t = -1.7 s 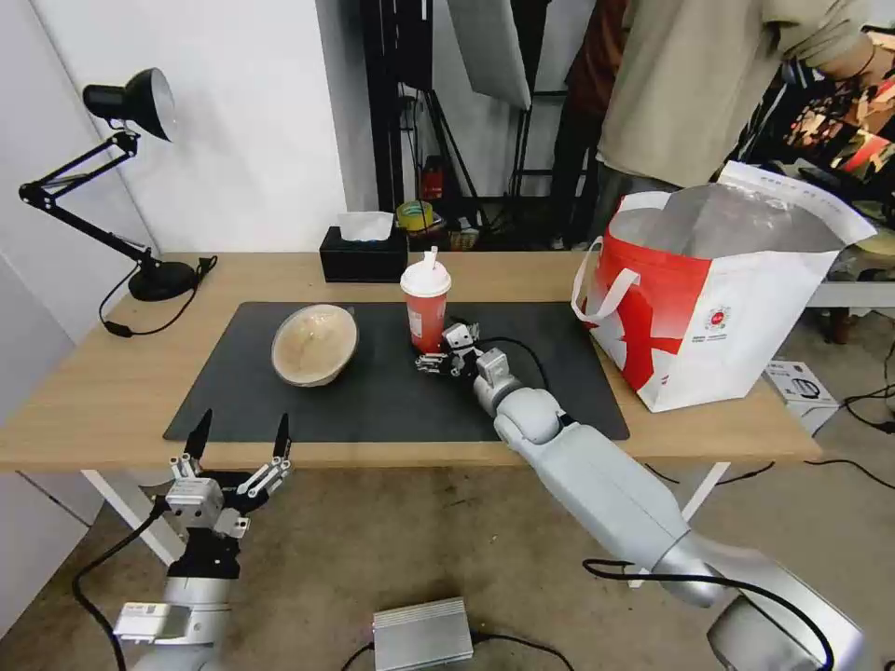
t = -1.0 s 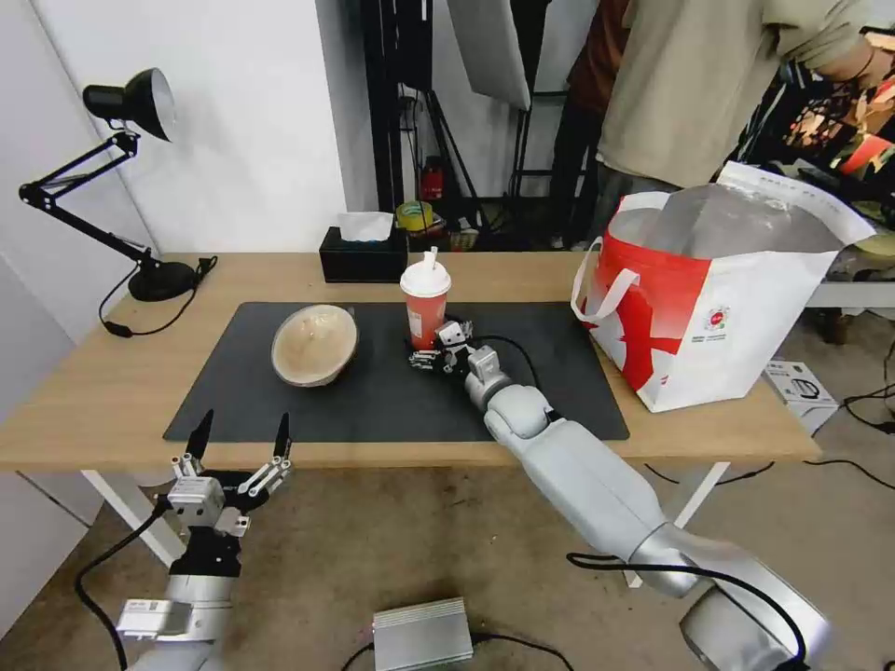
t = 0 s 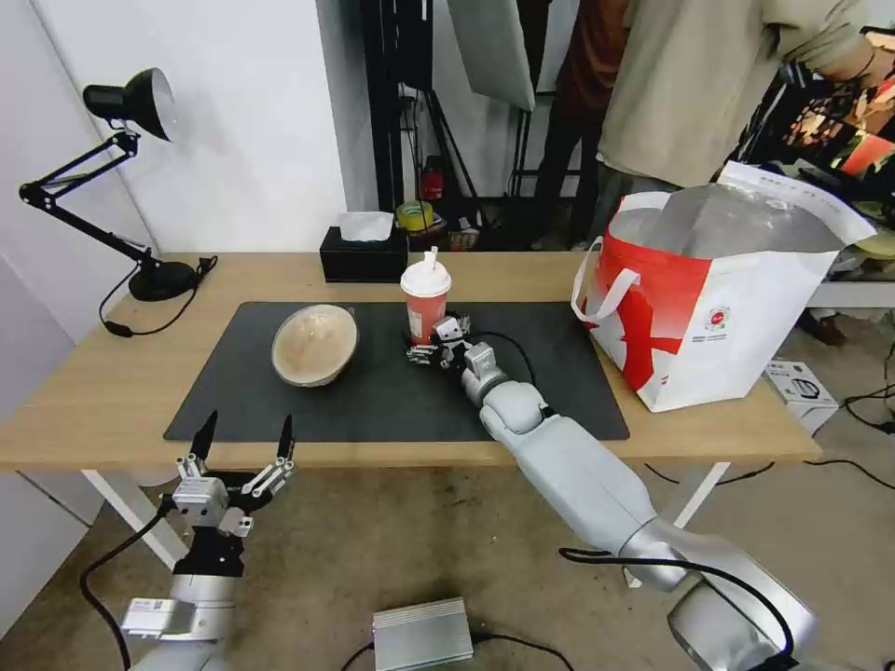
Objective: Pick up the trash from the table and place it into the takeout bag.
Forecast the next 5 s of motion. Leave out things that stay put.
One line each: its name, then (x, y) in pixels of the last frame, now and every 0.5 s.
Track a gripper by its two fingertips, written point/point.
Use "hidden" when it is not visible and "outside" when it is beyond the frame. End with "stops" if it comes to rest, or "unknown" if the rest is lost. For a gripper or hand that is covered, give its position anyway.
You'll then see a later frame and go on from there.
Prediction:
red paper cup with white lid: (427, 305) (424, 300) (421, 293) (421, 280) (422, 261) (413, 215) (414, 167) (438, 129) (476, 98) (520, 80) (571, 82)
robot's right gripper: (445, 311)/(403, 334) (432, 315)/(409, 329) (424, 313)/(417, 317) (424, 304)/(419, 306) (426, 286)/(422, 289) (414, 246)/(409, 249) (408, 199)/(403, 202) (440, 152)/(435, 157) (479, 128)/(474, 132) (520, 117)/(515, 123) (569, 123)/(563, 129)

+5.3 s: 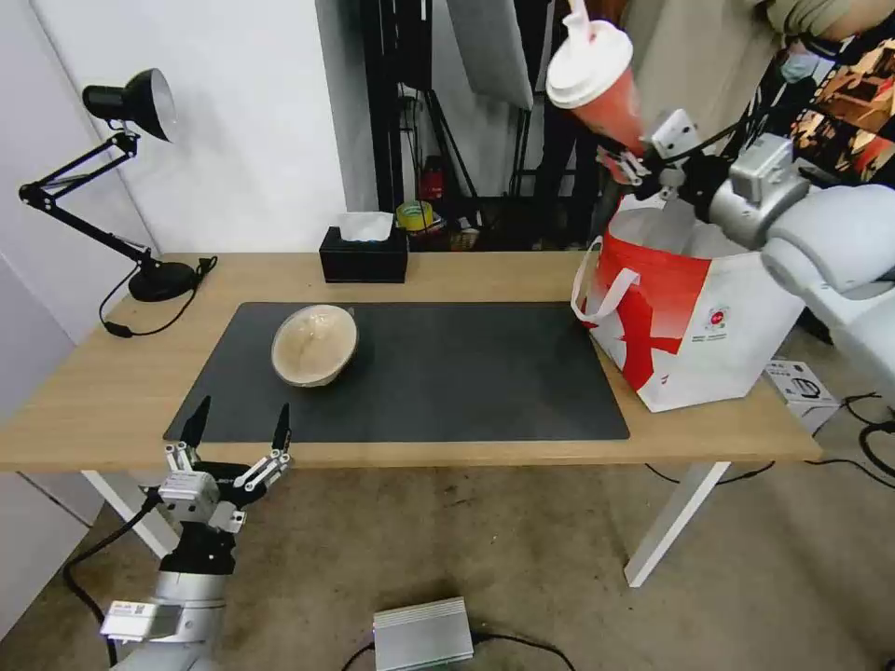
red paper cup with white lid: (603, 92) (651, 103) (694, 114) (705, 130) (703, 143) (692, 154) (684, 171) (685, 192) (687, 202) (688, 204) (673, 235)
robot's right gripper: (610, 130)/(605, 136) (671, 137)/(666, 143) (712, 135)/(707, 141) (730, 146)/(726, 153) (732, 156)/(728, 162) (720, 167)/(718, 173) (712, 182)/(710, 188) (719, 201)/(716, 207) (721, 210)/(719, 215) (720, 212)/(718, 218) (726, 199)/(714, 231)

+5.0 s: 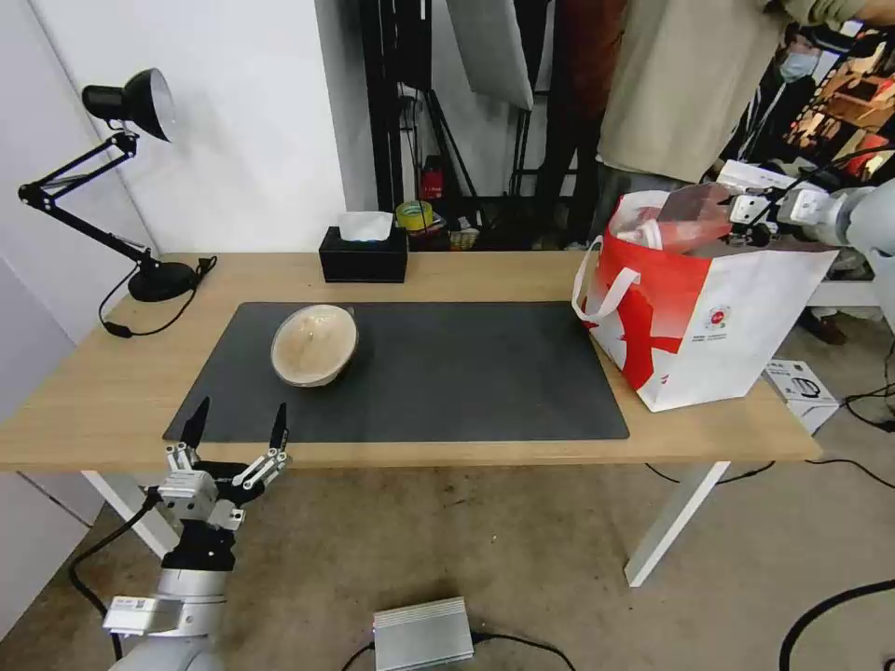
robot's right gripper: (726, 199)/(714, 231) (735, 184)/(712, 241) (726, 171)/(701, 229) (715, 150)/(685, 212) (739, 137)/(706, 201) (783, 104)/(739, 173) (805, 62)/(738, 131) (756, 89)/(674, 134) (715, 153)/(635, 184) (696, 218)/(619, 244) (678, 249)/(602, 277)

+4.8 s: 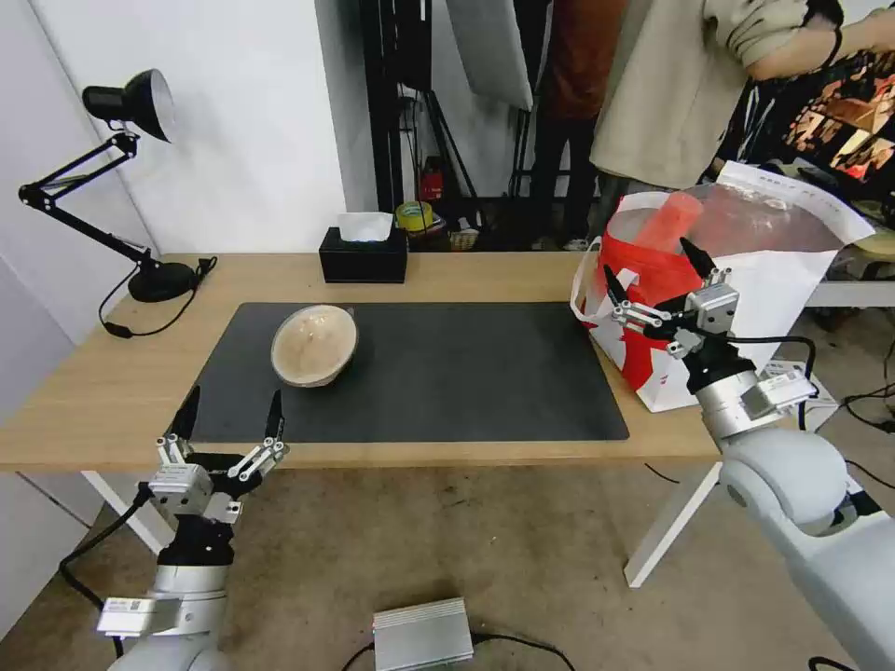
robot's left gripper: (195, 393)/(279, 395) (195, 397)/(279, 398) (193, 394)/(278, 396) (192, 392)/(278, 395) (193, 391)/(278, 394) (195, 392)/(280, 394) (198, 392)/(281, 394) (205, 392)/(288, 396) (240, 376)/(316, 393) (250, 363)/(320, 389) (265, 344)/(326, 380)
robot's right gripper: (682, 242)/(606, 269) (678, 269)/(602, 297) (671, 293)/(594, 322) (662, 308)/(586, 337) (664, 326)/(587, 353) (651, 356)/(576, 383) (641, 372)/(567, 399) stops

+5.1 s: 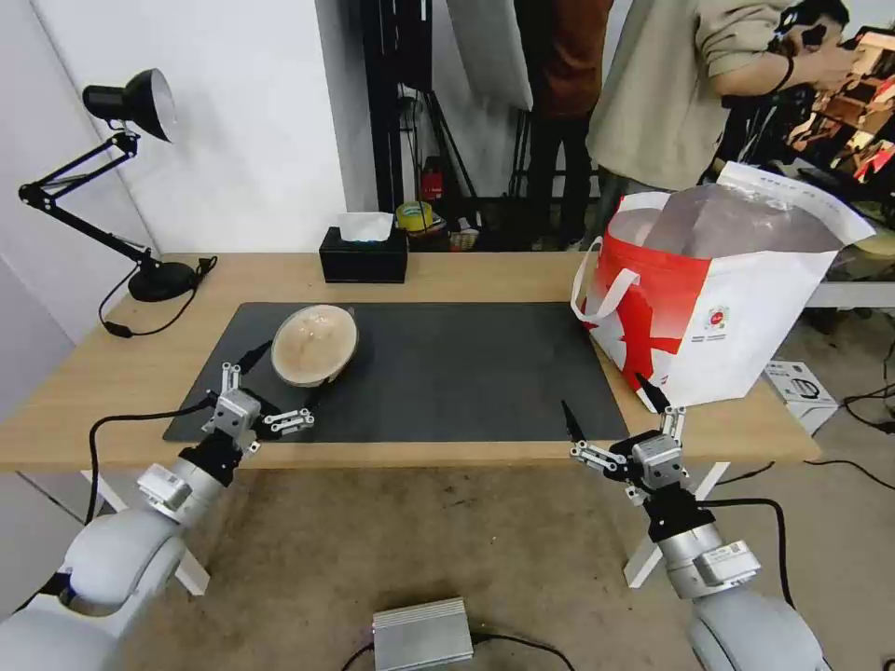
beige disposable bowl: (315, 345) (315, 345) (315, 345) (315, 345) (315, 345) (315, 345) (314, 344) (310, 340) (305, 334) (289, 327) (294, 329)
robot's left gripper: (268, 344)/(328, 382) (286, 351)/(335, 396) (289, 357)/(334, 403) (291, 351)/(334, 395) (302, 350)/(343, 392) (306, 349)/(345, 390) (292, 341)/(330, 381) (284, 335)/(322, 375) (294, 334)/(320, 361) (308, 345)/(313, 350) (312, 351)/(313, 352)

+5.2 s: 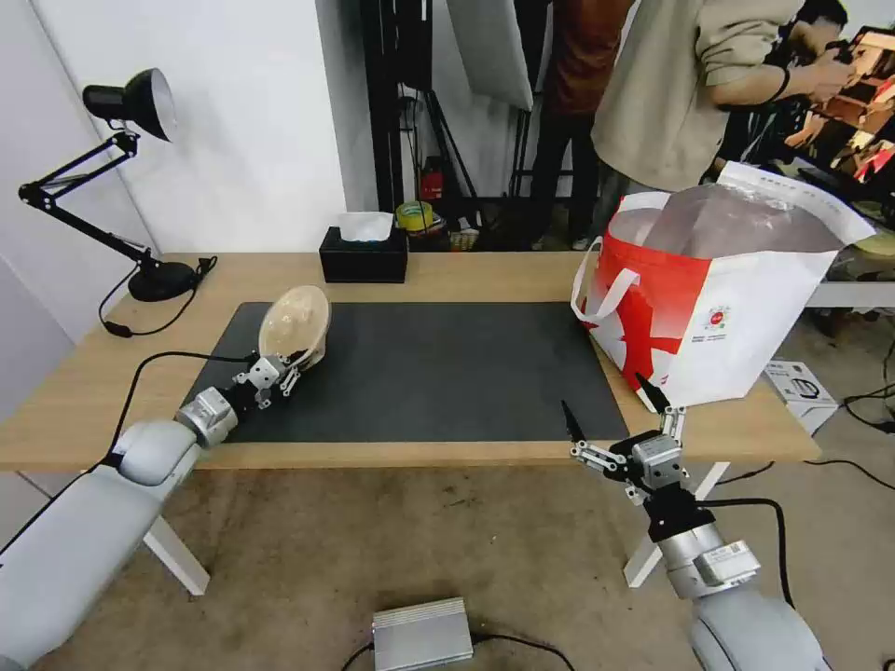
beige disposable bowl: (295, 329) (285, 301) (279, 270) (288, 230) (297, 191) (343, 146) (423, 111) (514, 106) (573, 122) (607, 144) (642, 166)
robot's left gripper: (313, 349)/(314, 350) (304, 326)/(304, 326) (294, 285)/(295, 286) (286, 259)/(287, 260) (308, 218)/(309, 219) (353, 166)/(354, 167) (450, 137)/(450, 138) (521, 146)/(522, 147) (586, 175)/(586, 176) (614, 199)/(614, 200) (634, 215)/(633, 216)

